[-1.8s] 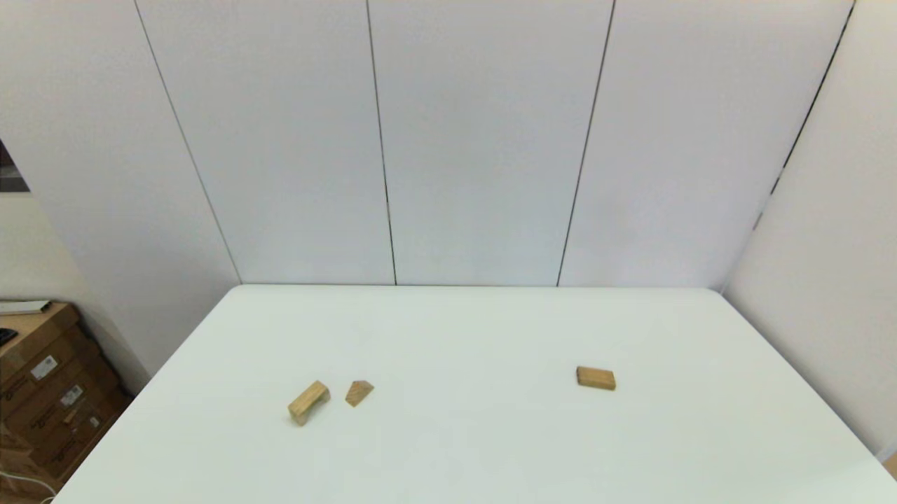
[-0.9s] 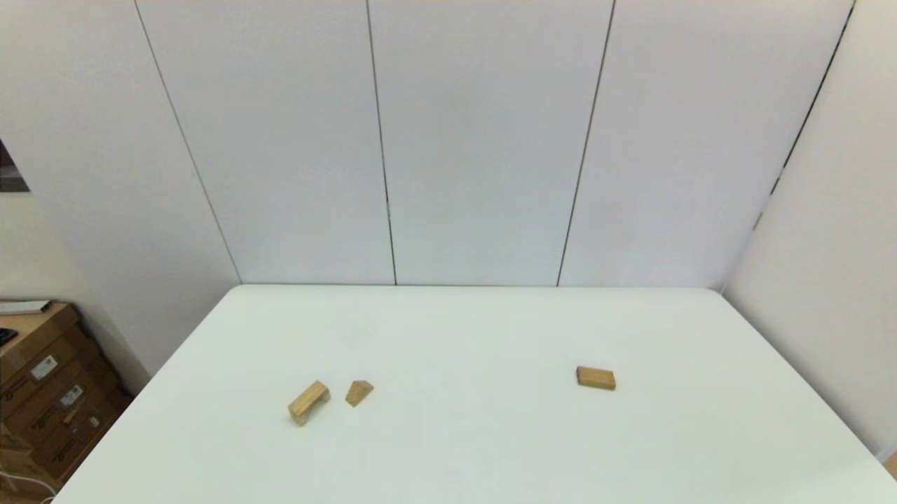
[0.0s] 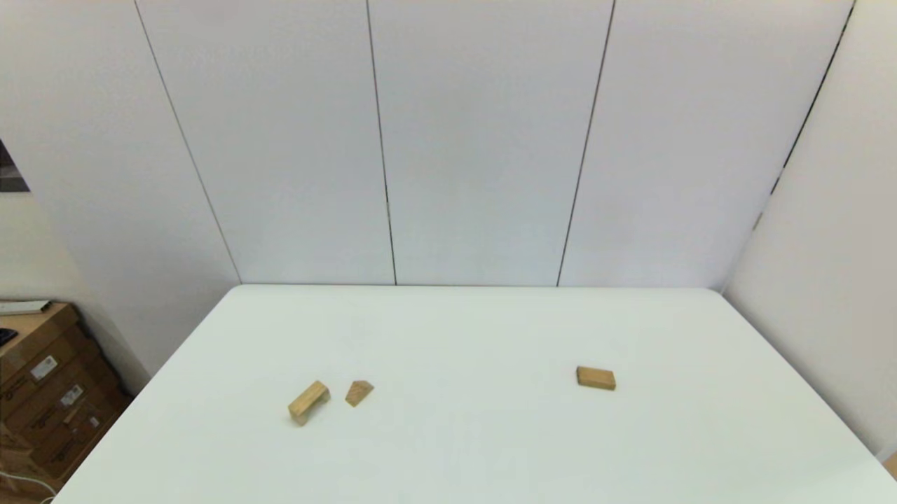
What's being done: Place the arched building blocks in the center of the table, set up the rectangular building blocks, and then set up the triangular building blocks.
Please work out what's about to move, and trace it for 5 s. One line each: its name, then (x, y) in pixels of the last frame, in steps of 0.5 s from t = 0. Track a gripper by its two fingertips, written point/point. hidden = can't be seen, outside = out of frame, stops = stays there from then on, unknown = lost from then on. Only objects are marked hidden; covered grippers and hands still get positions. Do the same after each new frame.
left gripper: outside outside outside outside (180, 363)/(95, 342) (275, 348)/(200, 335) (299, 363)/(233, 356) (324, 378)/(265, 377) (330, 373)/(274, 371) (329, 377)/(278, 368) (319, 397)/(278, 377)

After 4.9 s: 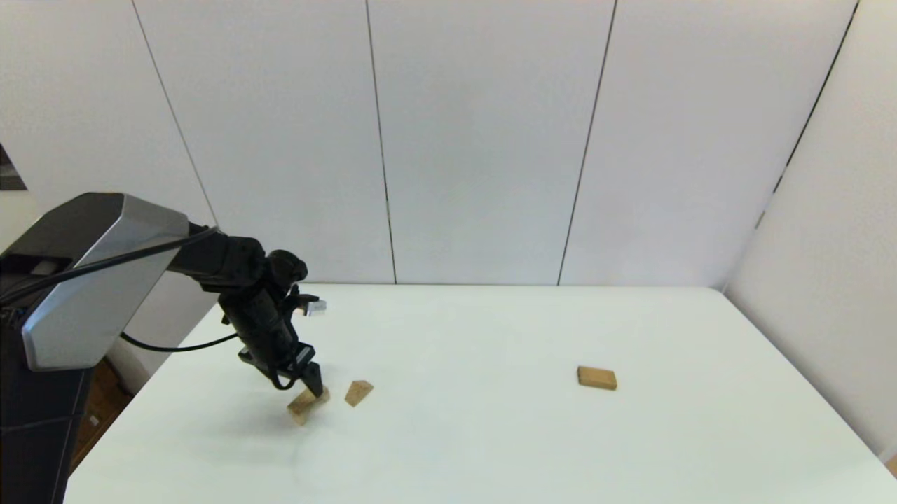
arched wooden block: (310, 402) (310, 402) (310, 402) (309, 401) (308, 390) (314, 364) (344, 358) (402, 374) (450, 402) (469, 424) (484, 442)
left gripper: (318, 395)/(276, 375) (320, 401)/(283, 380) (321, 408)/(290, 385) (321, 411)/(297, 389) (317, 394)/(302, 383) (325, 367)/(309, 356) (354, 364)/(340, 352) (410, 387)/(399, 370) (456, 416)/(450, 396) (472, 439)/(469, 417) (485, 459)/(484, 435)

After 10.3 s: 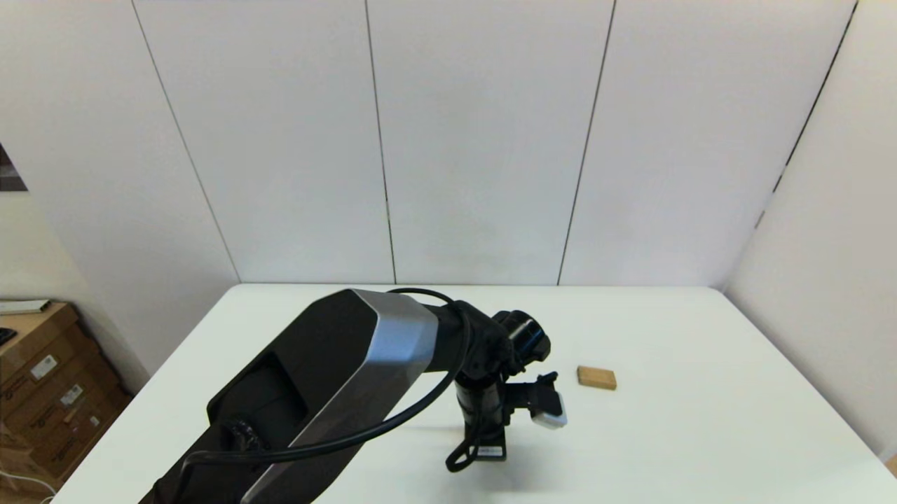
left gripper: (486, 452)/(486, 430) (490, 461)/(488, 412) (490, 449)/(487, 397) (486, 440)/(484, 386) outside outside outside outside outside outside outside

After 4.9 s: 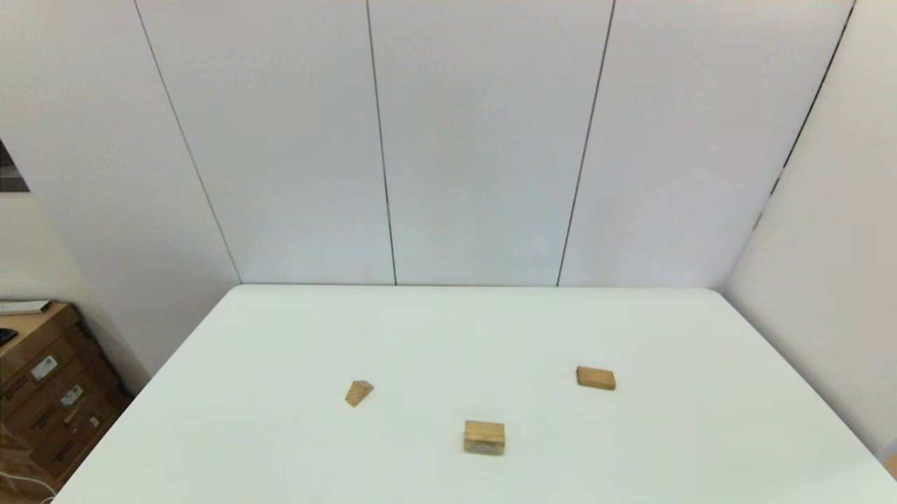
right gripper: outside outside outside outside outside (776, 420)/(857, 400) (658, 345)/(707, 330) (610, 350)/(645, 326) (600, 369)/(626, 338) (601, 390)/(619, 354) (601, 412)/(611, 371)

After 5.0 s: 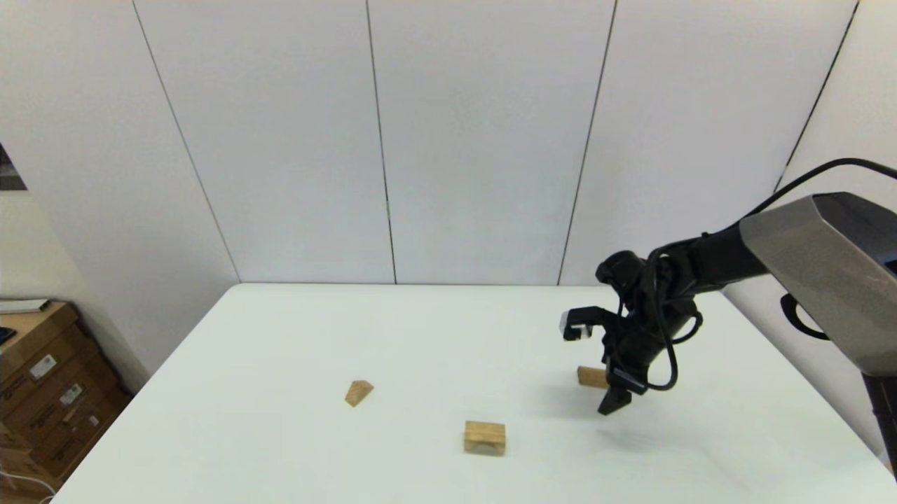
rectangular wooden block: (596, 378) (596, 378) (596, 378) (596, 378) (596, 378) (596, 378) (596, 378) (596, 378) (596, 377) (595, 369) (567, 359)
right gripper: (601, 412)/(611, 371) (598, 404)/(605, 365) (596, 398)/(600, 360) (597, 398)/(601, 361) (599, 399)/(602, 362) (603, 402)/(605, 364) (605, 402)/(605, 364) (602, 402)/(602, 364) (600, 394)/(601, 369) (598, 379)/(599, 364) (569, 371)/(572, 353)

